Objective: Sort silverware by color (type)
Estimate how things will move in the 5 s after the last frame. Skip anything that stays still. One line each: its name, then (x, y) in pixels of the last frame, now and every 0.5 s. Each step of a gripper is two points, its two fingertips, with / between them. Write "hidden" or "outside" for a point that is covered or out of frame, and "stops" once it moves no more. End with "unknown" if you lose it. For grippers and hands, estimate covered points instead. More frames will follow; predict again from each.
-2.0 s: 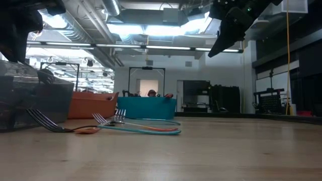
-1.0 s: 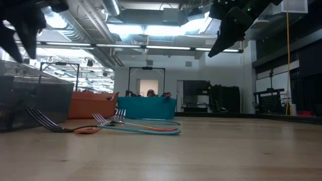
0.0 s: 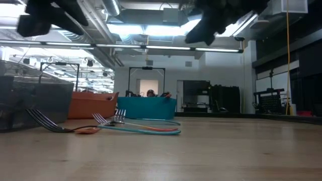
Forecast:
teal-handled fork: (144, 120) (144, 120) (144, 120) (144, 120) (144, 120) (144, 119) (143, 119) (132, 98) (121, 75) (94, 74) (84, 91)
robot's left gripper: (84, 34)/(87, 26) (104, 43)/(106, 39) (117, 41)/(119, 37) (145, 52)/(146, 50) (148, 100)/(149, 100) (144, 113)/(144, 113) (139, 123)/(139, 123) (140, 120)/(140, 120) (139, 75)/(139, 75) (95, 73)/(95, 73) (84, 93)/(84, 93)
robot's right gripper: (188, 38)/(187, 41) (162, 70)/(161, 73) (159, 100)/(158, 101) (171, 80)/(170, 82) (186, 50)/(184, 53) stops

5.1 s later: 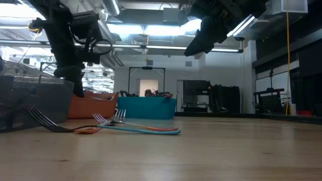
teal-handled fork: (104, 127) (104, 127) (104, 127) (104, 127) (104, 127) (105, 127) (107, 127) (110, 127) stops
robot's left gripper: (83, 96)/(83, 96) (82, 97)/(82, 99) (84, 96)/(84, 98) (111, 69)/(111, 69) (134, 42)/(133, 37) (135, 60)/(132, 56) (117, 115)/(112, 115) (118, 124)/(114, 125) (125, 118)/(122, 119) (109, 129)/(106, 131) (107, 131)/(105, 132)

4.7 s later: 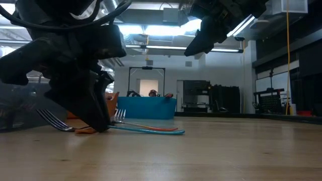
teal-handled fork: (111, 127) (112, 126) (109, 93) (107, 60) (100, 59) (90, 79) (84, 92) (83, 96) hidden hidden hidden
robot's left gripper: (107, 130)/(103, 132) (109, 131)/(108, 131) (121, 104)/(121, 104) (123, 50)/(123, 49) (105, 49)/(105, 49) (89, 79)/(89, 79) (81, 94)/(81, 95) (81, 94)/(82, 95) (86, 90)/(86, 90) (117, 55)/(117, 53) (126, 41)/(127, 37)

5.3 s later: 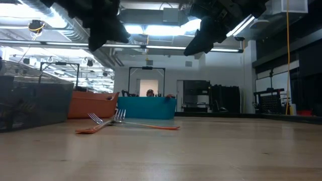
robot's left gripper: (128, 41)/(129, 37) (157, 21)/(157, 17) (163, 33)/(162, 30) (173, 27)/(173, 23) (149, 57)/(142, 58) (138, 96)/(126, 100) (125, 103)/(111, 107) (124, 110)/(110, 114) (123, 116)/(109, 120) (124, 121)/(109, 124) (120, 123)/(113, 125)
robot's right gripper: (187, 51)/(185, 54) (186, 51)/(185, 54) (185, 50)/(184, 53) (185, 50)/(184, 53) (188, 36)/(186, 40) (199, 15)/(196, 20) (200, 12)/(197, 17) stops

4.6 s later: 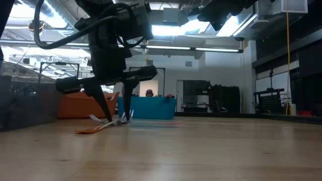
orange-handled fork: (107, 125) (110, 124) (119, 125) (152, 97) (198, 48) (196, 41) (185, 54) (167, 79) (163, 95) (162, 101) (162, 102)
robot's left gripper: (124, 122)/(110, 125) (119, 124)/(113, 125) (117, 124)/(117, 124) (142, 104)/(142, 104) (189, 56)/(189, 56) (183, 56)/(184, 56) (174, 65)/(174, 65) (158, 84)/(158, 84) (153, 100)/(152, 100) stops
robot's right gripper: (201, 14)/(199, 19) (201, 14)/(199, 19) (202, 14)/(199, 19) outside outside (256, 5)/(252, 9) (262, 14)/(258, 19) (259, 23)/(255, 28) (254, 46)/(251, 50) (255, 49)/(251, 52) (255, 49)/(251, 52)

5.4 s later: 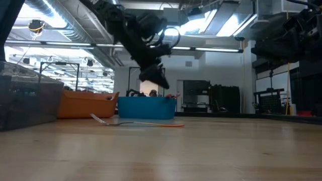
orange-handled fork: (137, 123) (137, 123) (137, 123) (137, 123) (137, 123) (137, 123) (137, 123) (137, 123) (138, 123) (155, 94) (169, 71)
robot's left gripper: (167, 86)/(167, 87) (181, 76)/(182, 76) (156, 92)/(156, 92) (138, 100)/(138, 100) (128, 117)/(127, 118) (134, 115)/(133, 116) (135, 115)/(134, 116) (131, 128)/(131, 129) (131, 131)/(131, 131) (160, 89)/(160, 89) (161, 74)/(161, 74)

